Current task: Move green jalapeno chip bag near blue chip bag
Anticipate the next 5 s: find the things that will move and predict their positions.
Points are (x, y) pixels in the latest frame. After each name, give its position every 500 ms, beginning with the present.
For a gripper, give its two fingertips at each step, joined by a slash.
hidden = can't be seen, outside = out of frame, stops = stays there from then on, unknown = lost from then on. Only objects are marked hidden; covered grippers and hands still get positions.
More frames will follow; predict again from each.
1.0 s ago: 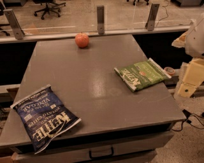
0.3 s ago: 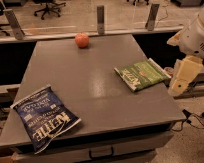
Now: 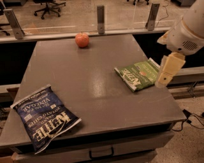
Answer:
green jalapeno chip bag: (142, 75) (142, 75) (142, 75) (142, 75) (142, 74) (143, 68) (142, 57) (132, 61) (107, 69) (95, 76) (84, 82)
robot gripper: (159, 85)/(158, 41) (146, 84)/(148, 49) (139, 87)/(143, 58) (136, 85)/(141, 64) (136, 80)/(139, 68) (137, 72)/(138, 67) (137, 60)/(138, 54) (128, 64)/(129, 58) (105, 73)/(105, 67) (95, 79)/(94, 72) (85, 85)/(83, 78)

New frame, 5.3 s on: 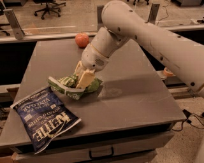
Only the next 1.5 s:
green jalapeno chip bag: (76, 86) (75, 90) stops
robot gripper: (78, 89)/(76, 82) (83, 95)/(74, 70) (95, 87)/(86, 54) (105, 78)/(99, 42)

